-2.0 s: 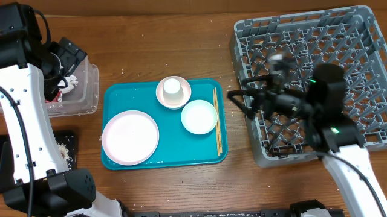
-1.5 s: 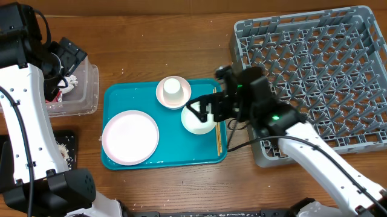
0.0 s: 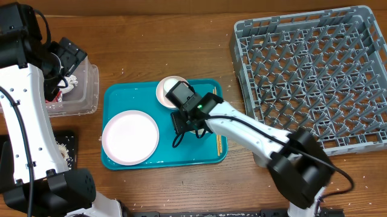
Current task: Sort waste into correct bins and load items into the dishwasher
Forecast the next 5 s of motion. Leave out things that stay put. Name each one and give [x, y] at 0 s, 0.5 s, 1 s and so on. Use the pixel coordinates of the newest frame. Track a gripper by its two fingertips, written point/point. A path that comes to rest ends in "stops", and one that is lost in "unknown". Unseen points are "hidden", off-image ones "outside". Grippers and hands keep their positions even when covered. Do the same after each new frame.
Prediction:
white bowl: [199, 117] hidden [202, 113] [258, 67] [273, 46] [282, 51] [280, 53] [278, 53] [265, 54] [262, 57] [263, 58]
robot's right gripper: [179, 124]/[196, 119] [188, 126]/[194, 124] [184, 120]/[184, 120] [253, 58]/[253, 58] [275, 38]/[275, 38] [278, 41]/[278, 42] [296, 45]/[298, 48] [299, 53]/[301, 57] [262, 50]/[282, 54] [264, 50]/[286, 53] [242, 57]/[263, 54]

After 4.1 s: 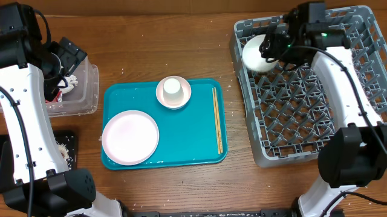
white bowl: [260, 54] [263, 57] [263, 58] [265, 59] [279, 53] [292, 54] [290, 58] [288, 61] [291, 61] [303, 72] [308, 81]
robot's right gripper: [261, 50]/[282, 54] [258, 52]/[280, 53] [242, 58]/[263, 55] [249, 62]/[255, 61] [257, 54]/[257, 54] [305, 47]/[305, 47] [291, 53]/[291, 53] [290, 57]/[290, 57] [291, 58]/[291, 58] [324, 63]/[326, 69] [338, 50]/[354, 65]

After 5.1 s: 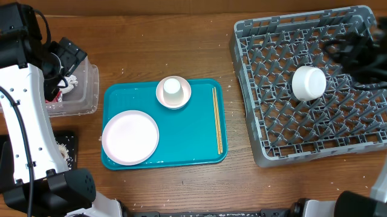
small white cup: [173, 90] [173, 90] [173, 90] hidden hidden hidden [238, 37] [356, 57] [346, 78] [346, 83] [346, 83]
robot's right gripper: [321, 48]/[338, 61] [209, 53]/[232, 54] [168, 74]/[194, 70] [160, 85]/[185, 79] [160, 92]/[183, 85] [166, 91]/[183, 86] [216, 40]/[236, 41] [363, 44]/[381, 57] [354, 60]/[376, 78] [320, 39]/[342, 55] [181, 64]/[203, 62]

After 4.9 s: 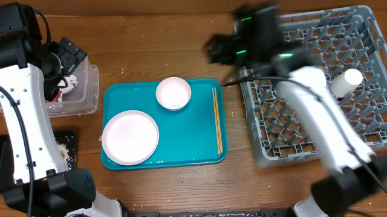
pink bowl: [174, 93] [174, 93] [174, 93] [177, 93] hidden [263, 33] [269, 43] [276, 52] [280, 61] [282, 65] [282, 65]
robot's right gripper: [201, 51]/[223, 52] [155, 104]/[174, 94] [160, 108]/[176, 99] [170, 102]/[170, 102] [196, 55]/[197, 55] [260, 31]/[260, 31] [261, 38]/[261, 39] [280, 40]/[282, 45] [307, 25]/[326, 44] [204, 57]/[230, 58] [151, 119]/[163, 114]

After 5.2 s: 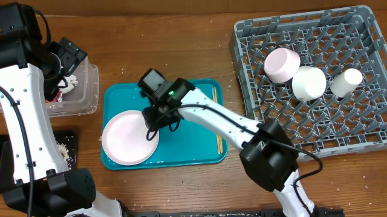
pink plate: [130, 137] [130, 137] [134, 139] [187, 71] [270, 37] [274, 35] [303, 20] [329, 13] [339, 19] [337, 26] [337, 27]
robot's right gripper: [150, 126]/[162, 120] [154, 132]/[162, 128] [162, 127]/[162, 127] [228, 66]/[228, 66] [302, 45]/[302, 45] [303, 44]/[303, 44] [332, 33]/[332, 34] [382, 26]/[383, 26] [375, 30]/[375, 30] [372, 33]/[372, 33] [372, 33]/[373, 33]

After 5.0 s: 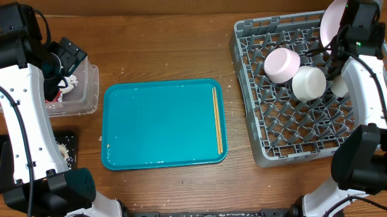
pink plate: [337, 27] [336, 48] [337, 46] [337, 44] stops
robot's right gripper: [372, 33]/[373, 33] [362, 35]/[379, 36] [333, 25]/[370, 27] [218, 62]/[247, 55] [184, 85]/[212, 79] [194, 103]/[213, 103] [199, 109]/[217, 109] [199, 109]/[217, 109] [198, 109]/[216, 108] [200, 111]/[217, 111] [202, 111]/[216, 111]

